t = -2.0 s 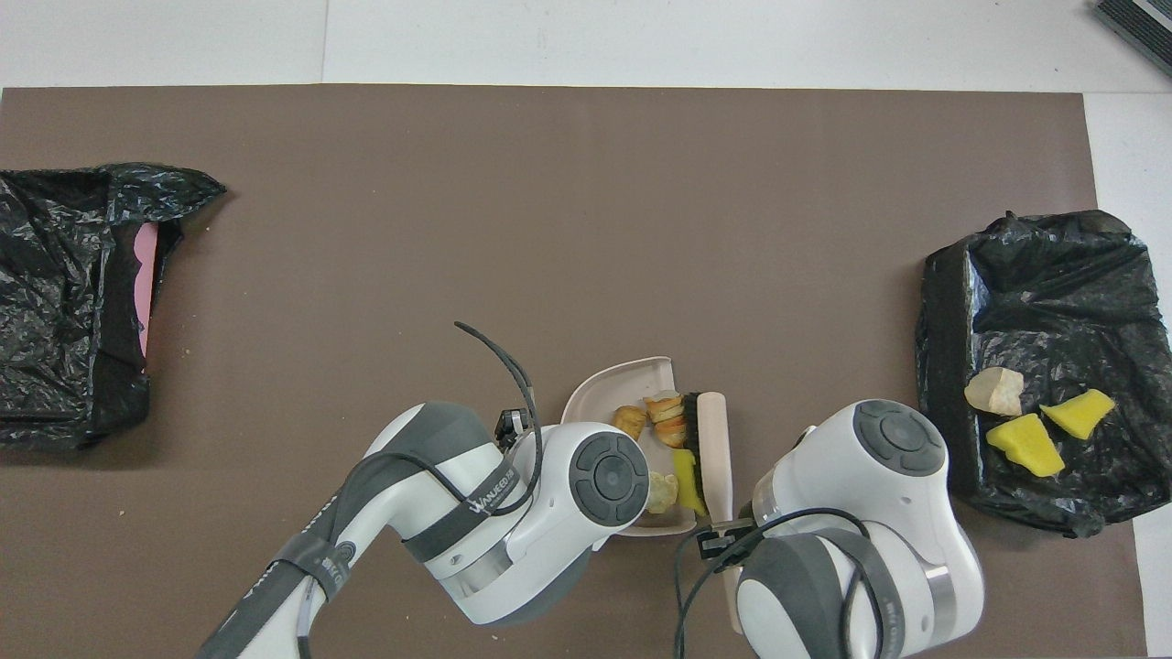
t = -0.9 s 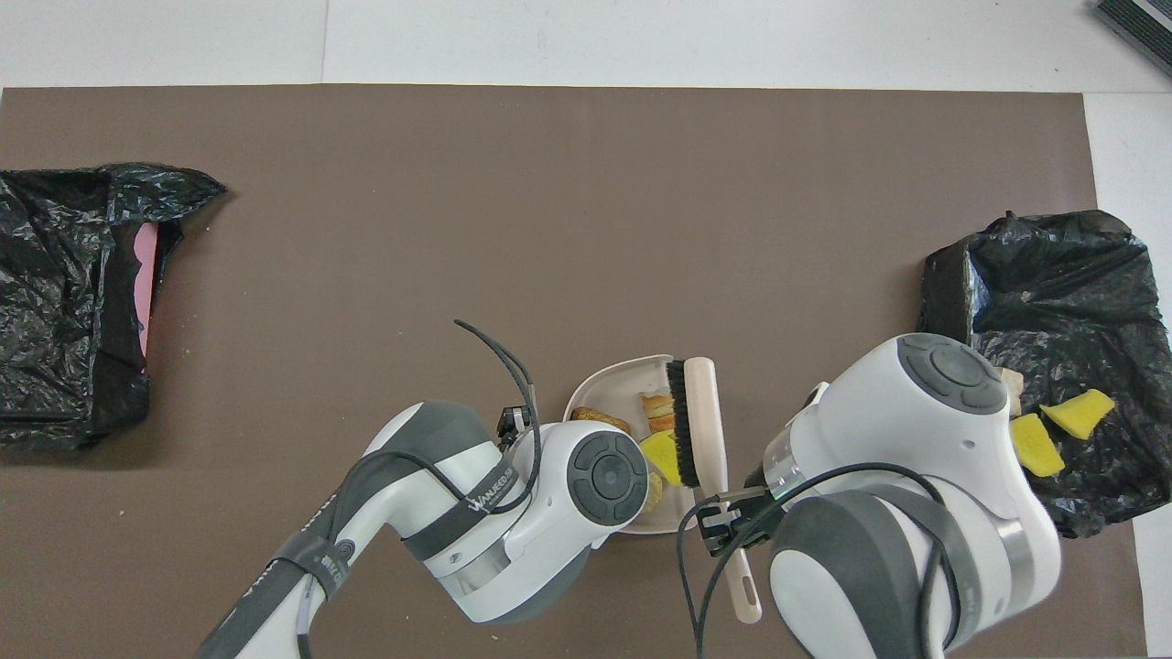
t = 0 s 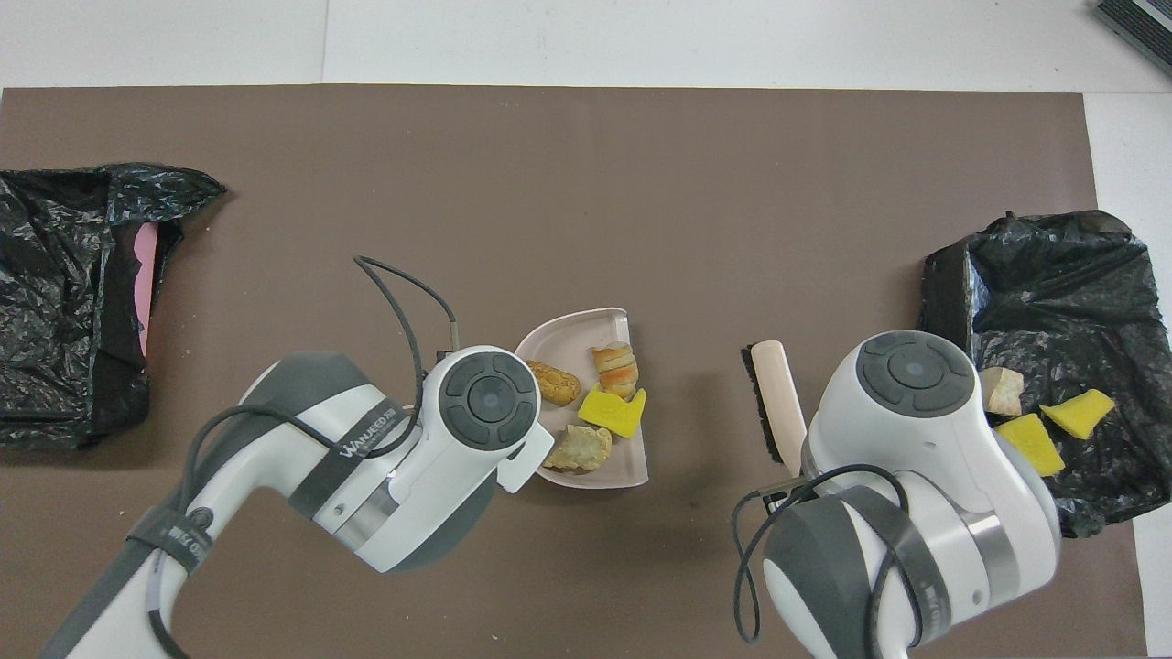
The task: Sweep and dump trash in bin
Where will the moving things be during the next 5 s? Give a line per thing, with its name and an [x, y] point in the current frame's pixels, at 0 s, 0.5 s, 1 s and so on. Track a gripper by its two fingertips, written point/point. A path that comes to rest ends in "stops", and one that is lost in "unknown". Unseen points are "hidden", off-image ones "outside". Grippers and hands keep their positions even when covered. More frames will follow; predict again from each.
beige dustpan: [568, 405] [510, 367] [246, 319] [50, 289] [2, 311] [0, 357] hidden hidden hidden [33, 306] [111, 287]
beige hand brush: [789, 449] [761, 461] [670, 515] [612, 549] stops
yellow sponge piece: [612, 410] [556, 378] [287, 328] [87, 298] [37, 300] hidden hidden [0, 394] hidden hidden hidden
orange striped croissant piece: [615, 368] [563, 334] [290, 281] [86, 247] [35, 247] hidden hidden hidden [42, 378] hidden [49, 377]
golden brown nugget: [551, 381] [490, 347] [212, 311] [35, 289] hidden hidden hidden [0, 304] [0, 304] hidden hidden
pale pastry piece: [579, 449] [520, 418] [258, 378] [62, 353] [11, 353] hidden hidden [17, 337] [17, 335] hidden [18, 335]
robot's left gripper: [450, 427]/[448, 402] [313, 376]/[311, 349] [49, 378]/[37, 351] outside outside outside outside outside outside outside [32, 361]/[15, 338]
robot's right gripper: [825, 509]/[803, 515] [741, 549]/[719, 551] [642, 600]/[621, 601] [632, 614]/[611, 616] [630, 606]/[608, 608] [654, 558]/[584, 561] [704, 441]/[630, 435] [731, 396]/[653, 387] [828, 351]/[745, 343] [1009, 322]/[914, 318] outside/[1070, 302]

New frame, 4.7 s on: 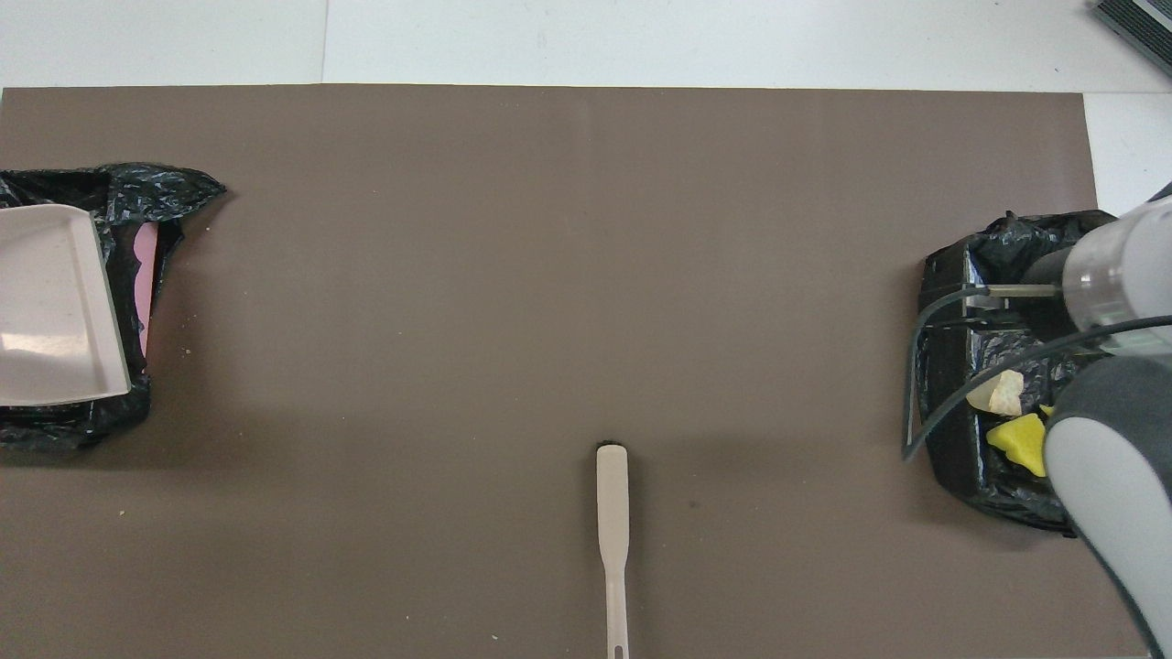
beige dustpan: [33, 306] [151, 277] [378, 250] [488, 239] [558, 236] [595, 247] [599, 251] stops
robot's left gripper: outside [119, 361]/[100, 341] [356, 364]/[331, 355] [516, 346]/[491, 345] [580, 333]/[557, 333] [606, 349]/[583, 348] [612, 350]/[584, 349] [634, 331]/[564, 331] [524, 340]/[436, 339] [340, 324]/[241, 315] [121, 322]/[9, 305]
robot's right gripper: [1069, 309]/[970, 304] outside/[1090, 301] outside/[1082, 303] outside/[1081, 304] outside/[1077, 305] outside/[1077, 305] outside/[1076, 305] outside/[1092, 327] stops

